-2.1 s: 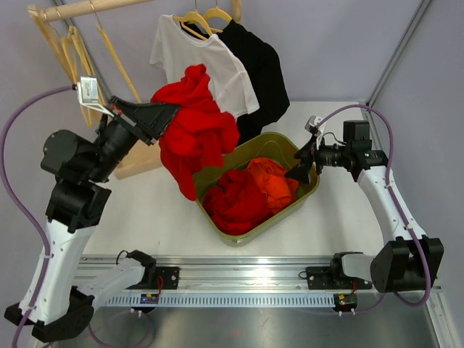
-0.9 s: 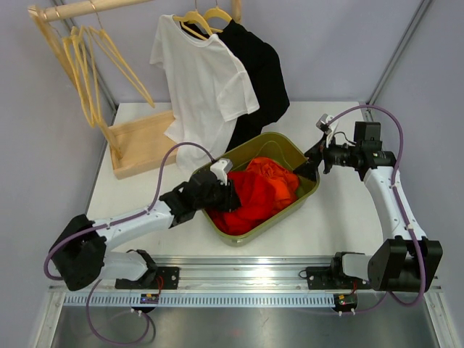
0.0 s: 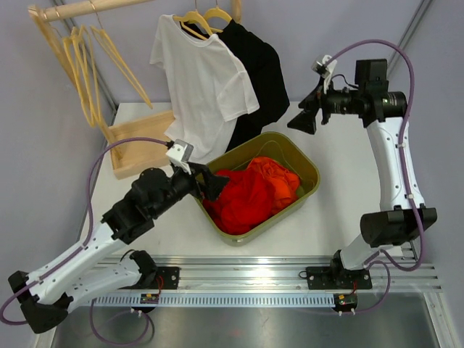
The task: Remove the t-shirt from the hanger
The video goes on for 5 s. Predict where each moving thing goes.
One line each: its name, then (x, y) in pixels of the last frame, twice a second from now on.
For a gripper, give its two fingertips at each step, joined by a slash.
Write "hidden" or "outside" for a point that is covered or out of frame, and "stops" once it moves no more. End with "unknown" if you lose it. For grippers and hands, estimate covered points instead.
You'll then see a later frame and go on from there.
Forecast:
white t-shirt: (204, 91) (204, 91) (204, 91) (202, 91) (201, 91) (195, 84) (196, 89) (212, 112) (223, 135) (219, 146) (221, 147)
yellow hanger: (201, 39) (201, 39) (201, 39) (198, 39) (196, 39) (189, 28) (186, 40) (207, 80) (217, 125) (204, 151) (206, 153)
robot's left gripper: (206, 167)/(229, 178) (169, 174)/(194, 180) (165, 181)/(189, 184) (167, 181)/(192, 184) (168, 182)/(193, 185) (166, 182)/(191, 185) (162, 183)/(187, 185) (156, 183)/(181, 190) (153, 179)/(179, 194) (153, 175)/(178, 196) (178, 166)/(191, 181)
robot's right gripper: (288, 124)/(298, 106) (250, 72)/(265, 55) (230, 62)/(244, 50) (229, 64)/(235, 59) (227, 65)/(227, 65) (227, 54)/(227, 54) (227, 63)/(227, 63) (239, 92)/(239, 92) (264, 123)/(264, 123) (249, 137)/(249, 137) (246, 138)/(246, 138)

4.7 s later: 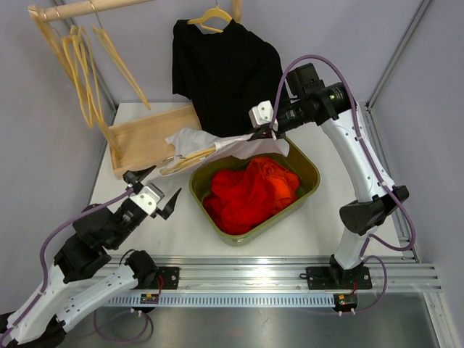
white t-shirt: (220, 147) (223, 147) (222, 147) (220, 147) (214, 143) (197, 152) (194, 161) (193, 166) (191, 171) (189, 178) (189, 170)
yellow hanger: (204, 152) (207, 153) (207, 151) (206, 151) (201, 146) (187, 144) (181, 148) (178, 150) (177, 152) (176, 153) (173, 150)
robot's left gripper: (158, 167)/(182, 188) (181, 166)/(189, 174) (180, 158)/(190, 169) (186, 161)/(187, 162) (173, 161)/(175, 162) (171, 164)/(172, 164) (177, 161)/(178, 161) (177, 161)/(178, 161) (175, 161)/(176, 161) stops
robot's right gripper: (247, 138)/(247, 138) (246, 138)/(246, 138) (245, 138)/(245, 138) (246, 138)/(246, 138) (239, 144)/(236, 116) (230, 123)/(234, 97) (190, 149)/(201, 128) (181, 128)/(193, 115) (181, 130)/(188, 122) (181, 129)/(181, 129) (173, 122)/(173, 122)

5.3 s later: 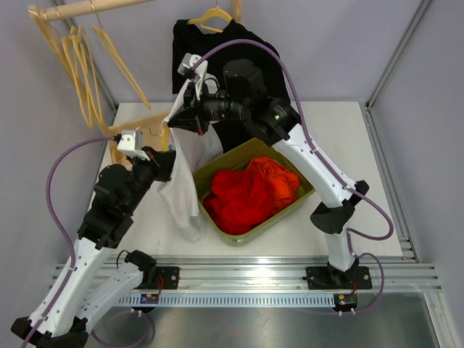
white t-shirt: (189, 159) (198, 145) (194, 151) (187, 160) (176, 181) (166, 185) (172, 180) (177, 178) (180, 174) (185, 174) (183, 189)
yellow hanger: (172, 145) (182, 135) (177, 141) (171, 148) (163, 155) (155, 156) (161, 146) (165, 146) (168, 144) (174, 141) (173, 132)
robot's left gripper: (175, 151)/(176, 151) (180, 158)/(181, 158) (173, 168)/(174, 168) (166, 171)/(167, 172) (152, 180)/(154, 180) (145, 180)/(146, 181) (156, 169)/(157, 169) (161, 168)/(162, 168) (164, 167)/(165, 168) (168, 175)/(169, 175) (164, 166)/(165, 166)
robot's right gripper: (168, 123)/(168, 123) (203, 68)/(203, 68) (204, 73)/(204, 73) (209, 84)/(209, 84) (226, 76)/(226, 76) (231, 101)/(231, 101) (194, 127)/(198, 107) (190, 115)/(202, 99) (193, 107)/(193, 107) (224, 77)/(224, 77) (215, 114)/(215, 114)

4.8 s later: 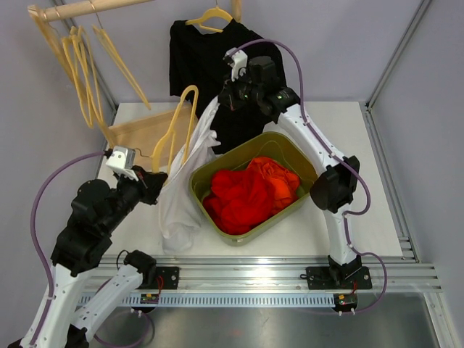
white t-shirt: (186, 183) (179, 196) (172, 202) (168, 207) (169, 207) (168, 206) (170, 200) (172, 195) (173, 193) (169, 194) (166, 196)
yellow hanger: (176, 138) (178, 134) (190, 145) (199, 153) (203, 155) (207, 154) (207, 151) (201, 147) (198, 141) (200, 140) (202, 140)
robot's left gripper: (166, 173)/(167, 173) (172, 159)/(173, 159) (174, 168)/(175, 169) (176, 175)/(177, 176) (179, 178)/(180, 178) (178, 174)/(179, 174) (149, 156)/(175, 174) (147, 176)/(174, 175) (163, 173)/(183, 162) (163, 162)/(163, 162) (128, 172)/(128, 172)
robot's right gripper: (218, 99)/(218, 99) (219, 136)/(221, 117) (242, 148)/(233, 122) (252, 143)/(246, 118) (244, 136)/(238, 117) (241, 135)/(241, 135) (248, 134)/(248, 134) (255, 144)/(255, 144) (253, 146)/(253, 146) stops

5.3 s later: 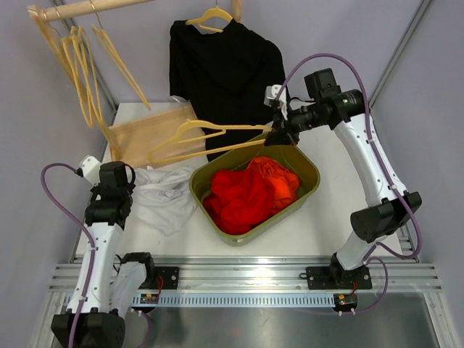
white t-shirt: (164, 197) (165, 196) (165, 196) (165, 196) (166, 196) (166, 196) (166, 196) (164, 198) (166, 199) (173, 189) (196, 186)
yellow hanger: (203, 139) (207, 76) (190, 42) (178, 39) stops
robot's left gripper: (119, 187)/(119, 186) (130, 185)/(152, 173) (143, 188)/(164, 181) (146, 190)/(167, 183) (147, 203)/(164, 187) (152, 217)/(165, 195) (161, 211)/(163, 208) (150, 189)/(150, 189) (159, 171)/(159, 171) (157, 150)/(157, 150) (194, 148)/(195, 149)
robot's right gripper: (264, 143)/(264, 143) (268, 109)/(268, 109) (233, 72)/(233, 72) (219, 76)/(219, 76) (214, 90)/(224, 78) (251, 98)/(267, 78) (275, 165)/(288, 149) (284, 165)/(297, 150) stops

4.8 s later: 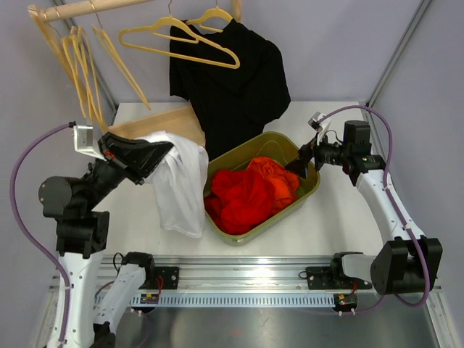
white t-shirt: (177, 180) (227, 196) (243, 191) (263, 145) (269, 161) (275, 177) stops
robot's left gripper: (171, 139)/(172, 140) (249, 163)/(249, 163) (259, 152)/(259, 153) (264, 89)/(264, 90) (282, 156)/(283, 157) (276, 185)/(280, 187) (263, 171)/(280, 184) (225, 173)/(246, 185) (201, 179)/(223, 188) stops
robot's right gripper: (286, 166)/(298, 152) (287, 165)/(300, 151) (288, 165)/(301, 150) (293, 163)/(307, 149) (298, 161)/(312, 148) (299, 161)/(313, 148) (299, 95)/(314, 80) (266, 61)/(282, 46) (258, 60)/(260, 57) (254, 61)/(255, 60) (254, 59)/(254, 59)

